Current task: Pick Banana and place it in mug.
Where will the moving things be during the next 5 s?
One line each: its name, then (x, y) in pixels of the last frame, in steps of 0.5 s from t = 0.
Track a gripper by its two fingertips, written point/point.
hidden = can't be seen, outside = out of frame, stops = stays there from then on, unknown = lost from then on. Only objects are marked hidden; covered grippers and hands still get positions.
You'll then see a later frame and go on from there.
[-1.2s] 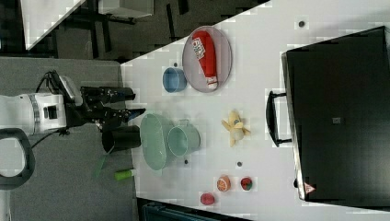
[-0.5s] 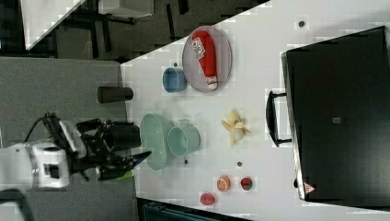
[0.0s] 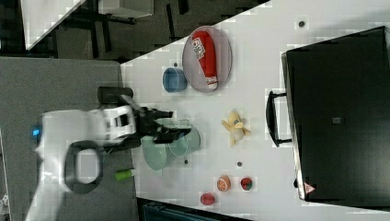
yellow peeled plush banana: (236, 128) (236, 128) (232, 126) (226, 121) (220, 116) (195, 113) (155, 117) (136, 130) (150, 139) (163, 144) (175, 143)
black robot gripper: (173, 114)/(191, 130) (212, 124)/(222, 131) (227, 126)/(233, 128) (223, 122)/(228, 123) (219, 117)/(224, 118) (194, 114)/(198, 115) (154, 119)/(158, 120) (135, 133)/(139, 134) (149, 142)/(153, 144) (153, 142)/(159, 145) (149, 131)/(160, 138)

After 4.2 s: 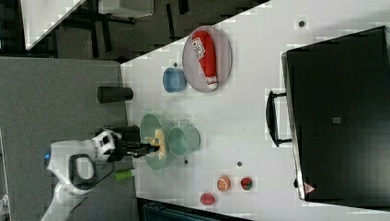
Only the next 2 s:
yellow peeled plush banana: (157, 144) (169, 144) (180, 143) stops
black robot gripper: (155, 147)/(159, 148) (151, 137)/(160, 142) (147, 126)/(161, 135) (130, 121)/(145, 138) (108, 116)/(124, 143)

